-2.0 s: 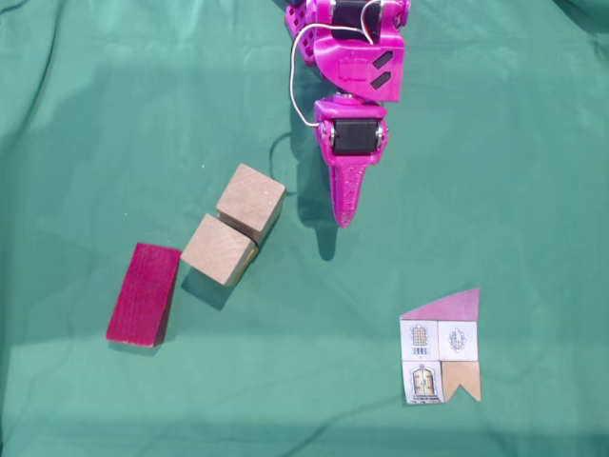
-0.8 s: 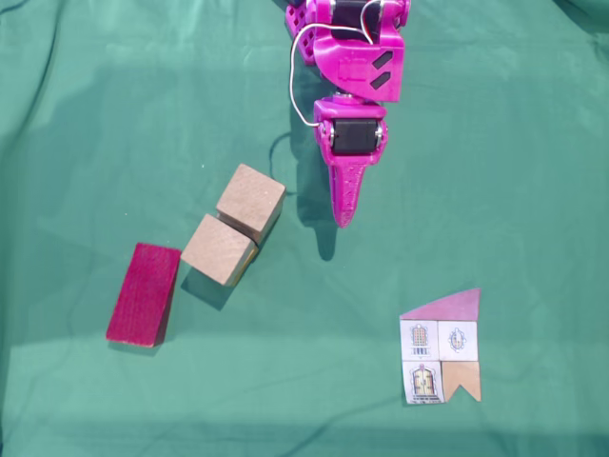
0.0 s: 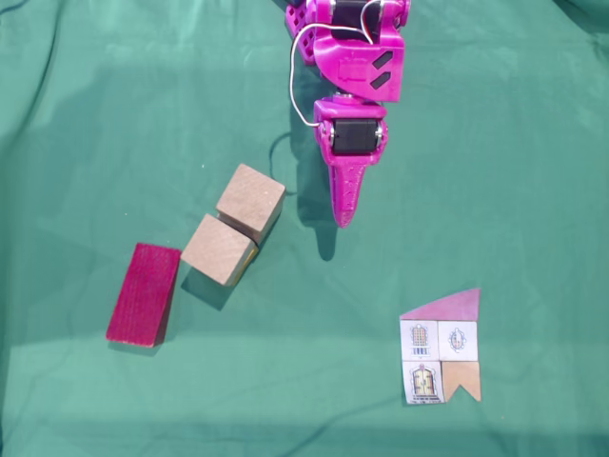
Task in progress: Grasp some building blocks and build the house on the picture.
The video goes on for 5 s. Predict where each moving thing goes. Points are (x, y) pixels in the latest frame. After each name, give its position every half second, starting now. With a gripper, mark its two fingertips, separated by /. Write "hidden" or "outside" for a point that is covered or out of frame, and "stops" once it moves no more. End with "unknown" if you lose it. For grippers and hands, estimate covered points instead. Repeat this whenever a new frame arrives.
magenta gripper: (341, 224)/(344, 227) (341, 224)/(344, 227) (340, 224)/(349, 241) (336, 232)/(348, 250) (332, 241)/(347, 258) (248, 254)/(264, 281) (134, 247)/(149, 288) (80, 241)/(100, 286) (52, 252)/(82, 304) (47, 263)/(87, 324) (64, 268)/(109, 331)

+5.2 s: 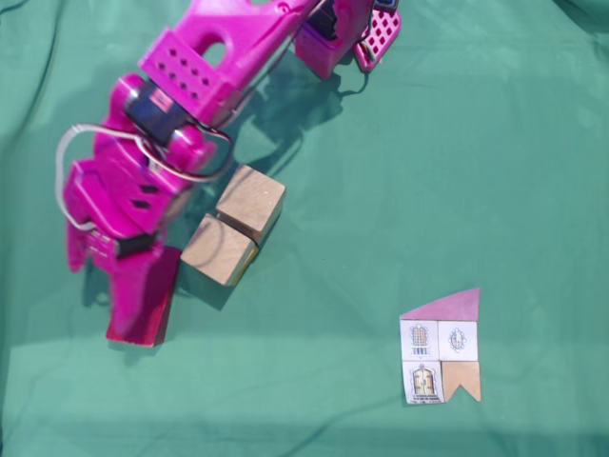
magenta gripper: (74, 270)/(121, 333) (104, 292)/(158, 347) (121, 291)/(176, 336) (124, 290)/(181, 331) (120, 288)/(178, 329) (99, 288)/(155, 335) (96, 289)/(151, 336) (102, 290)/(157, 335) (103, 295)/(159, 337) (99, 304)/(158, 342) (95, 310)/(157, 346)

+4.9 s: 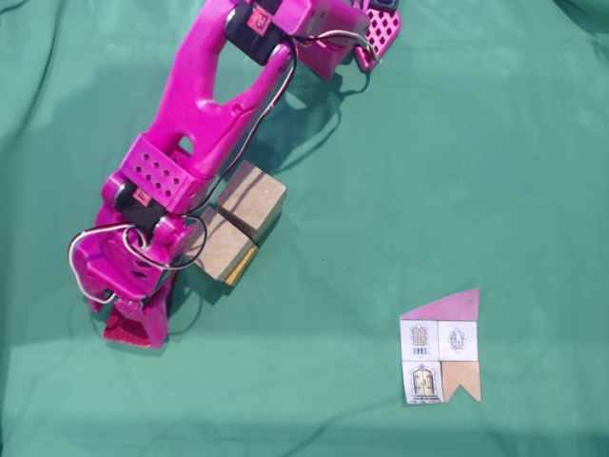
magenta gripper: (95, 310)/(157, 346) (95, 310)/(157, 346) (95, 310)/(159, 343) (95, 311)/(159, 342) (96, 311)/(156, 341) (96, 311)/(147, 338) (98, 310)/(150, 334) stops

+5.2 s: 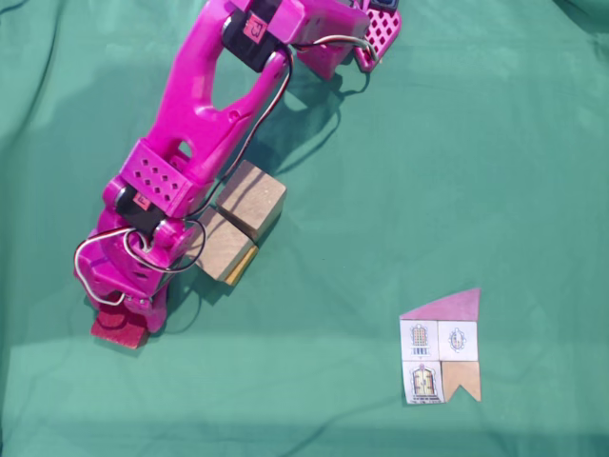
red wedge block: (136, 298) (135, 297) (134, 297) (131, 297) (116, 301) (98, 308) (73, 317) (59, 327) (84, 301) (173, 246) (204, 227)
magenta gripper: (99, 308)/(153, 332) (98, 307)/(152, 332) (97, 307)/(151, 331) (93, 307)/(147, 331) (74, 311)/(133, 338) (54, 318)/(116, 348) (24, 324)/(93, 357) (8, 328)/(79, 370) (34, 299)/(101, 346) (130, 255)/(192, 292) (164, 239)/(225, 271)

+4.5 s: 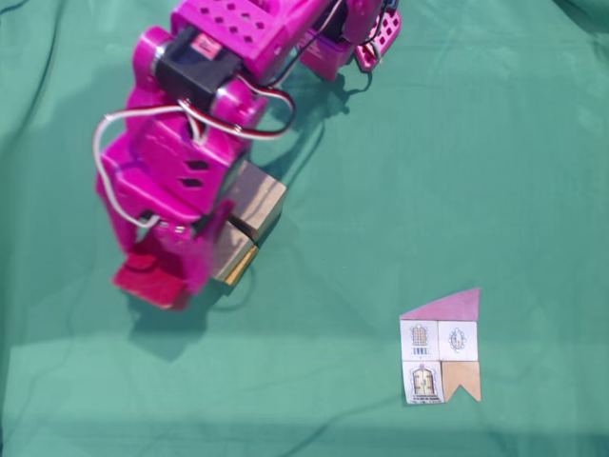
red wedge block: (173, 246) (204, 227) (225, 210) (226, 212) (224, 218) (223, 221) (220, 225) (220, 224) (223, 221) stops
magenta gripper: (130, 255)/(192, 292) (164, 239)/(225, 271) (186, 224)/(246, 252) (186, 224)/(247, 254) (184, 229)/(244, 259) (183, 233)/(242, 263) (179, 237)/(239, 268) (180, 236)/(239, 268) (182, 233)/(242, 263) (184, 230)/(254, 263) (185, 228)/(268, 266)

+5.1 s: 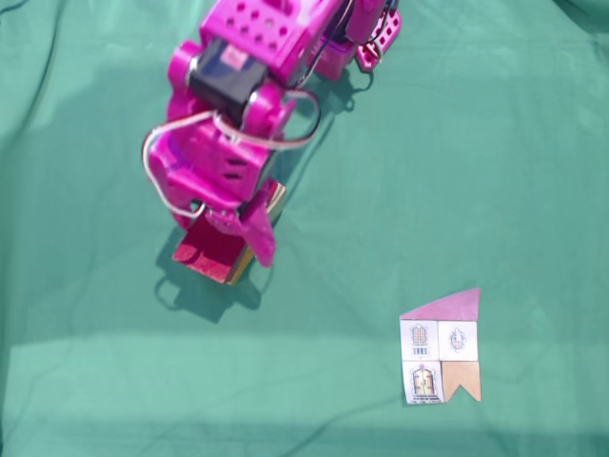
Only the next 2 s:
magenta gripper: (186, 228)/(267, 266) (227, 214)/(317, 248) (288, 206)/(378, 235) (337, 200)/(407, 239) (347, 197)/(382, 247)

